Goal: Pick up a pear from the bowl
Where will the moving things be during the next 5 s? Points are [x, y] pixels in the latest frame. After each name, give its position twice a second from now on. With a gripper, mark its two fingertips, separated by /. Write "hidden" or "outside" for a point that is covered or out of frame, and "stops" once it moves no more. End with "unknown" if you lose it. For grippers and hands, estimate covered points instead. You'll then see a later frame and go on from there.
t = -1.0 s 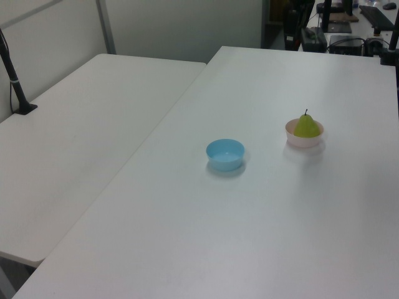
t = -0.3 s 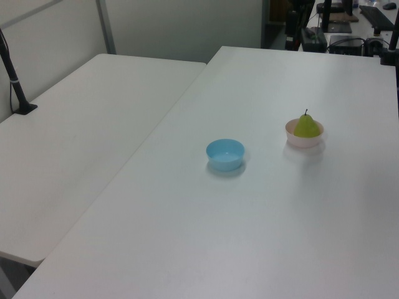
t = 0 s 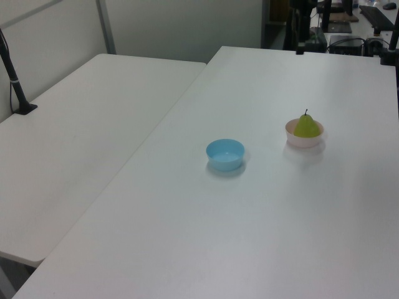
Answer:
green pear: [306, 128] [306, 128] [306, 128] [306, 128] [308, 129] [308, 126] [299, 97] [289, 72] [282, 73] [281, 81] [281, 89]
gripper: [296, 44]/[299, 55] [307, 65]/[316, 75] [304, 92]/[309, 104] [304, 115]/[309, 128] [305, 126]/[308, 136] [305, 123]/[307, 132] [298, 96]/[300, 105] [290, 66]/[289, 74] [282, 69]/[280, 76] [282, 77]/[280, 84] [281, 85]/[279, 92]

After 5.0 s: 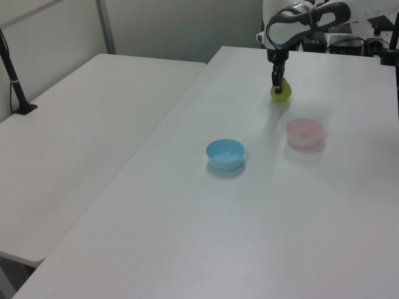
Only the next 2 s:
gripper: [281, 85]/[279, 93] [282, 84]/[279, 95] [282, 63]/[278, 76] [297, 30]/[292, 41] [302, 36]/[298, 46]

